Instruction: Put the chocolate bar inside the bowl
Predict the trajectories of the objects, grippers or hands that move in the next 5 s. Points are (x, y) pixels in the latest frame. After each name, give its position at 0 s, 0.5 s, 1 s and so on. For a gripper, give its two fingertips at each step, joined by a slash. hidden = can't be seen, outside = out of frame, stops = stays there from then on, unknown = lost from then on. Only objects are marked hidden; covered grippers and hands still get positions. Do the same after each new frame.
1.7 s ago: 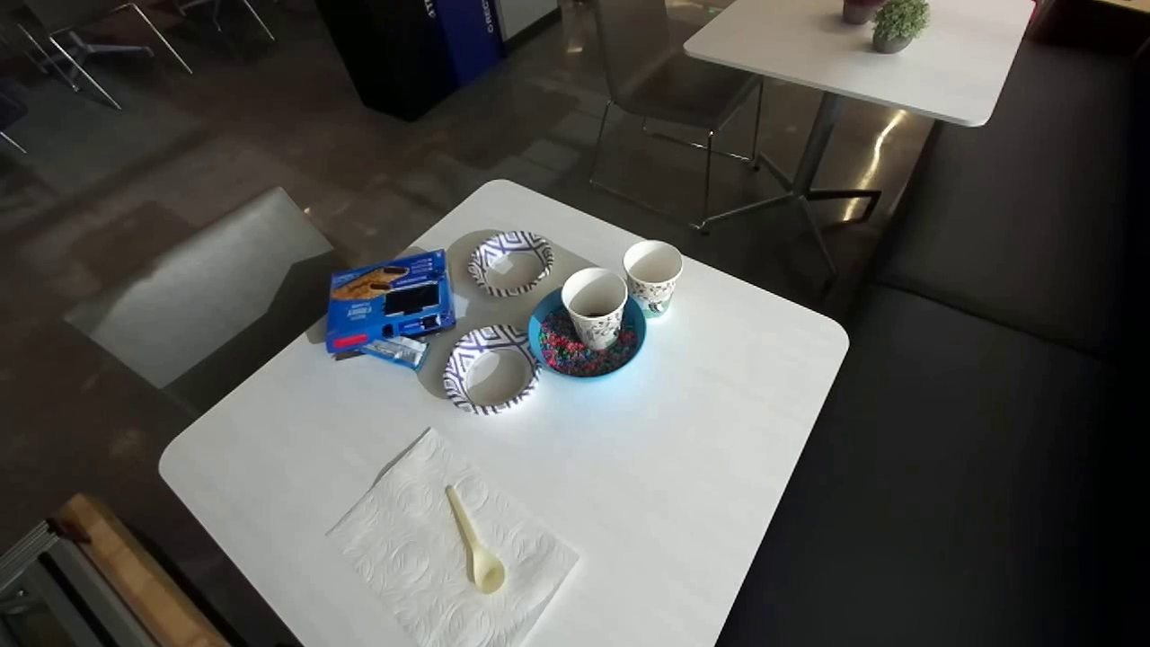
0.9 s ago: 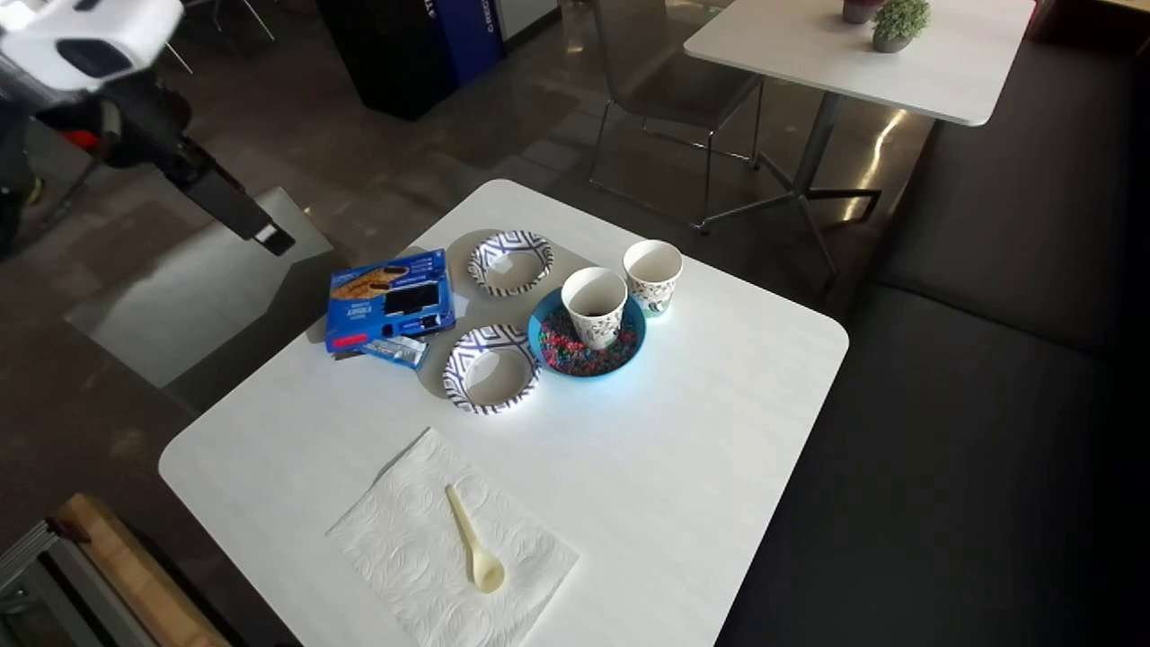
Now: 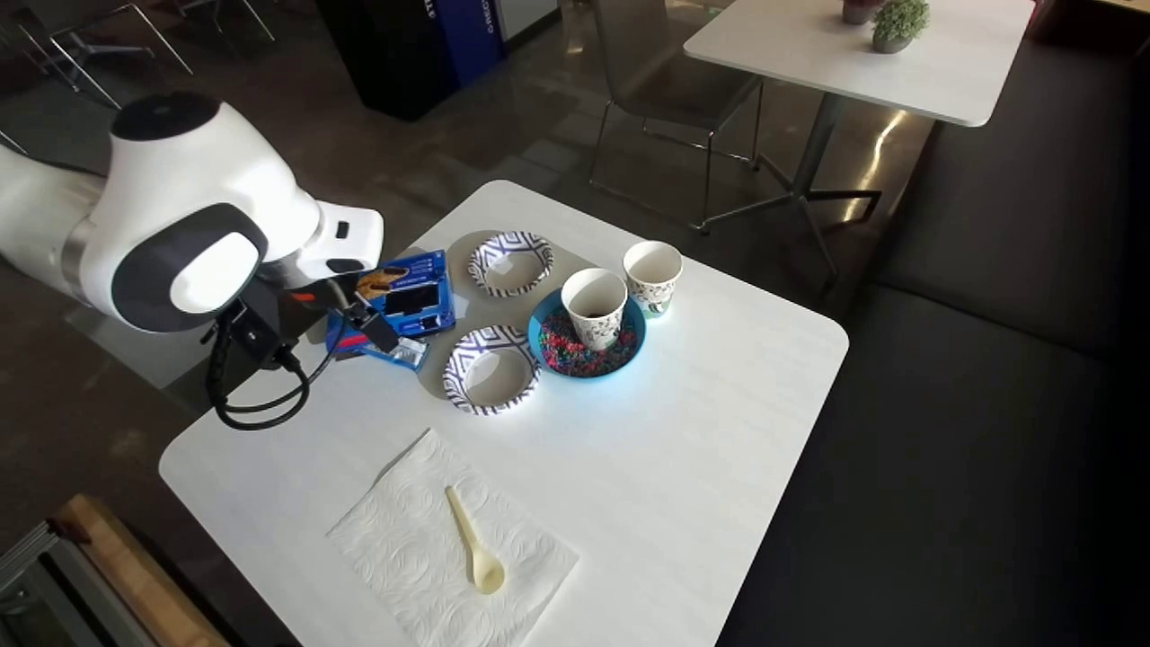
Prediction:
gripper: (392, 345)/(354, 311) (395, 343)/(356, 310) (406, 334)/(365, 302) (417, 363)/(388, 322) (408, 370)/(395, 321) (403, 375)/(399, 324) (407, 372)/(405, 321) (397, 377)/(401, 328) (411, 371)/(416, 336) (416, 370)/(422, 338) (418, 364)/(423, 343)

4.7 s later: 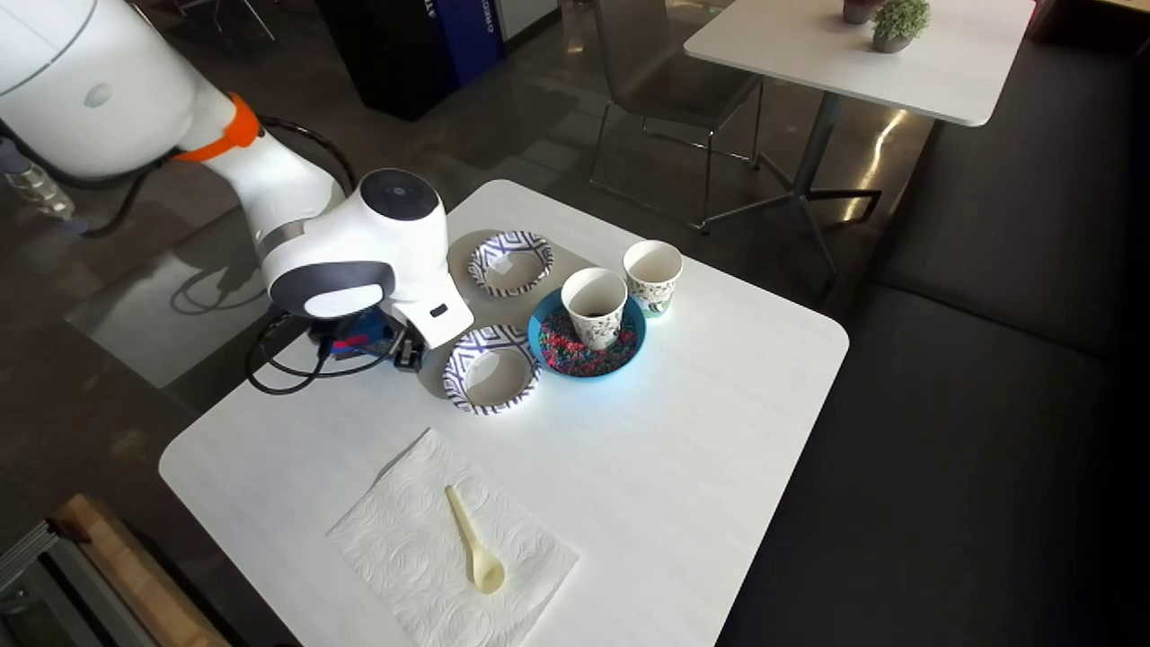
blue wrapped chocolate bar: (394, 350) (395, 350) (399, 345) (404, 339) (415, 330) (429, 312) (433, 303) (451, 251) (487, 223) (507, 239) (511, 259)
gripper: (417, 368)/(423, 340) (419, 362)/(423, 344) (421, 354)/(422, 349) (434, 340)/(434, 339) (436, 321)/(436, 321) (430, 290)/(430, 289) (433, 288)/(433, 288) (447, 218)/(447, 218) (482, 195)/(482, 195) (504, 211)/(503, 211) (515, 235)/(515, 234)

